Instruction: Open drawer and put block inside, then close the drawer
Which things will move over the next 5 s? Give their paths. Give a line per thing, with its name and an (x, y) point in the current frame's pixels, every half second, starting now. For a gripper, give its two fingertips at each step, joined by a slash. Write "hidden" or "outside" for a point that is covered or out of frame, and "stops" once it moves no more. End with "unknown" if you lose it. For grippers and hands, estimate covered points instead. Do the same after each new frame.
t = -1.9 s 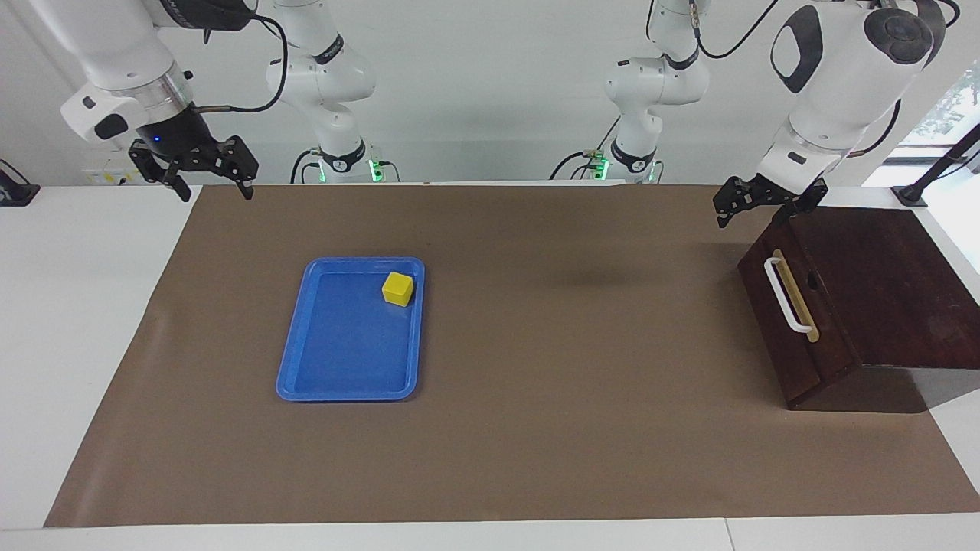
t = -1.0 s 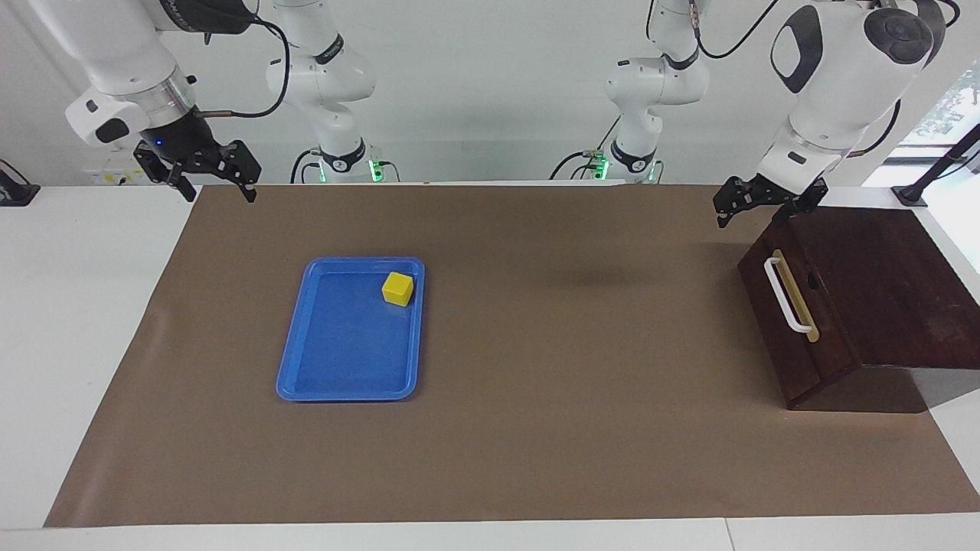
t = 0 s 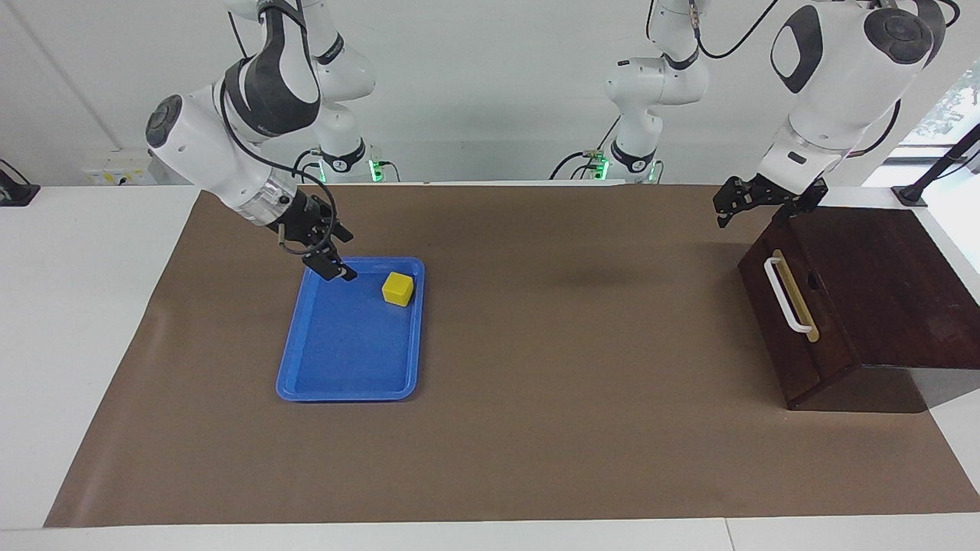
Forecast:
yellow block: (398, 288) (398, 288) (398, 288) (398, 288) (398, 288) (398, 288) (398, 288) (398, 288) (398, 289) (397, 295) (421, 286)
robot's right gripper: (350, 241)/(354, 276) (381, 268)/(369, 305) (400, 268)/(389, 303) (401, 265)/(387, 298) (398, 264)/(386, 296) (395, 268)/(382, 300) (396, 271)/(383, 302) (401, 274)/(391, 299) (400, 279)/(393, 297) (399, 285)/(392, 303) (417, 273)/(413, 294)

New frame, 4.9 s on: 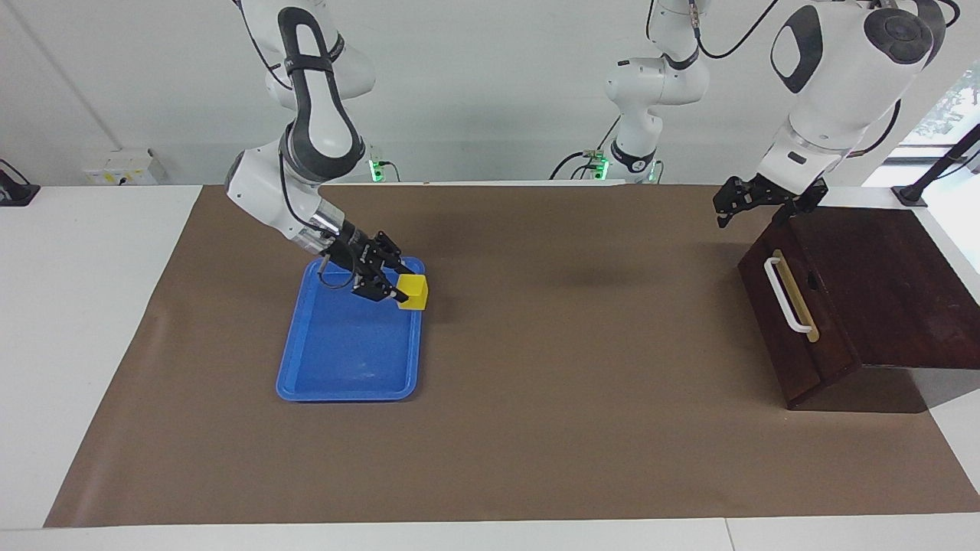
yellow block: (412, 291) (483, 258) (539, 231) (556, 223) (533, 239) (522, 246) (516, 248) (511, 250) stops
wooden drawer with white handle: (851, 300) (851, 300) (851, 300) (851, 300) (851, 300) (850, 300) (832, 300) (806, 299) (793, 298) stops
robot's left gripper: (724, 224)/(774, 223) (733, 229)/(788, 226) (734, 282)/(788, 275) (763, 314)/(817, 305) (754, 320)/(806, 313) (740, 317)/(790, 311) (720, 316)/(769, 313) (694, 310)/(742, 310) (680, 308)/(728, 309) (679, 302)/(728, 301) (641, 270)/(691, 265)
robot's right gripper: (413, 278)/(408, 298) (468, 245)/(468, 267) (544, 213)/(549, 234) (553, 209)/(558, 229) (530, 226)/(533, 247) (520, 232)/(522, 254) (512, 234)/(514, 256) (509, 237)/(511, 260) stops

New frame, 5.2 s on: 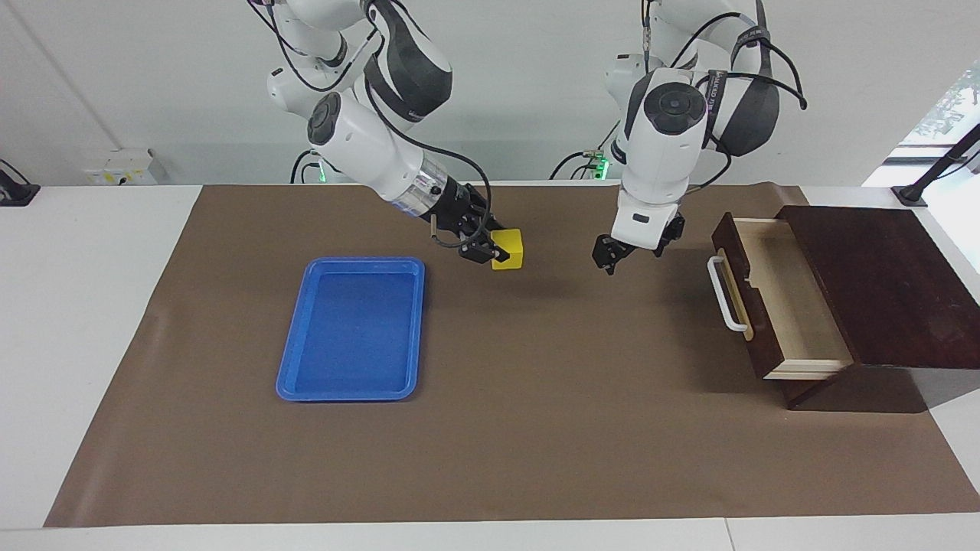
yellow block: (507, 248) (521, 244) (538, 238) (539, 239) (535, 244) (536, 245) (536, 245) (536, 245) (542, 245) (610, 251) (720, 253)
robot's left gripper: (612, 271)/(656, 255) (590, 282)/(597, 244) (577, 276)/(559, 236) (575, 274)/(559, 234) (559, 267)/(544, 228) (554, 264)/(539, 226) (550, 260)/(542, 236) (550, 260)/(542, 236) (551, 261)/(544, 237) (613, 266)/(606, 241) (750, 270)/(740, 244)
robot's right gripper: (503, 234)/(506, 257) (516, 227)/(519, 250) (536, 223)/(540, 245) (536, 223)/(540, 245) (532, 230)/(535, 252) (533, 230)/(536, 252) (533, 230)/(535, 252) (533, 229)/(535, 253) (525, 221)/(525, 260) (416, 242)/(427, 277) (309, 228)/(347, 243)

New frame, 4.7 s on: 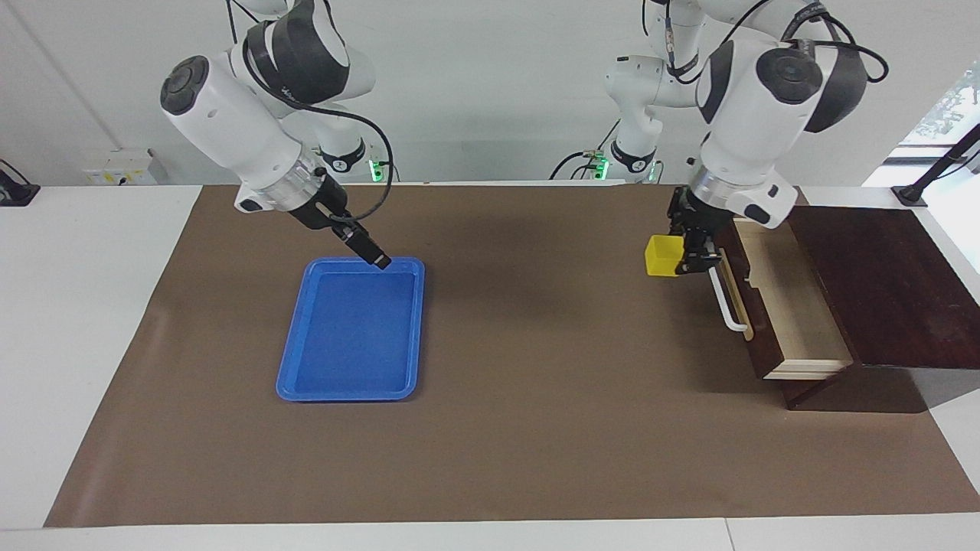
yellow block: (665, 256) (762, 252) (777, 263) (778, 274) (771, 281) stops
robot's left gripper: (681, 271)/(672, 245) (785, 267)/(776, 241) (804, 275)/(793, 251) (794, 288)/(782, 265) (787, 296)/(775, 273) (780, 297)/(769, 274) (778, 297)/(768, 274) (778, 298)/(766, 273) (783, 302)/(765, 265) (782, 281)/(766, 241) (731, 300)/(719, 260)
robot's right gripper: (363, 237)/(387, 264) (269, 226)/(318, 232) (204, 200)/(260, 195) (212, 164)/(265, 164) (213, 186)/(266, 188) (203, 196)/(258, 198) stops

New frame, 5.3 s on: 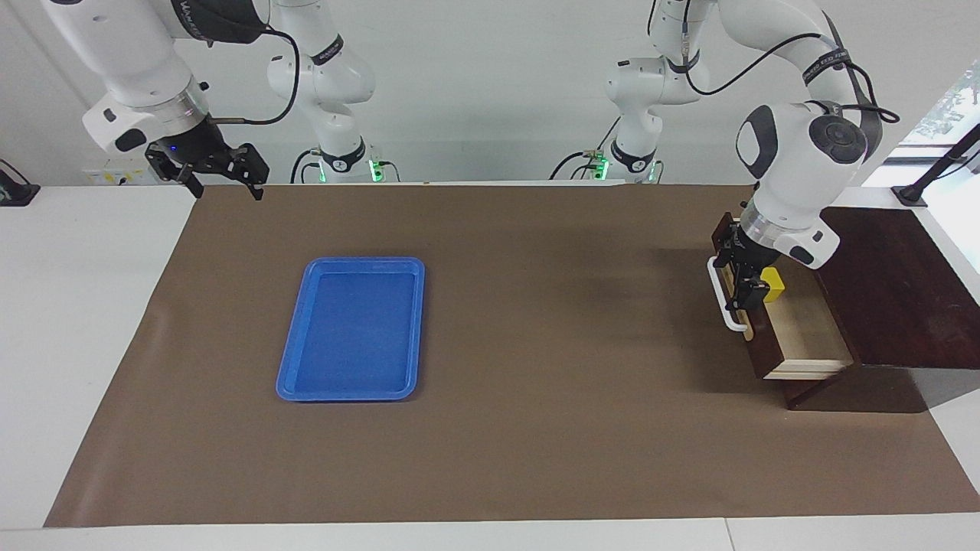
wooden drawer with white handle: (792, 298) (793, 298) (825, 298) (845, 300) stops
robot's left gripper: (732, 308)/(719, 269) (748, 311)/(736, 273) (777, 310)/(763, 272) (808, 306)/(791, 269) (812, 306)/(795, 269) (812, 305)/(796, 268) (781, 275)/(786, 239) (748, 223)/(783, 205) (719, 229)/(760, 217) (717, 214)/(764, 209) (722, 218)/(770, 215)

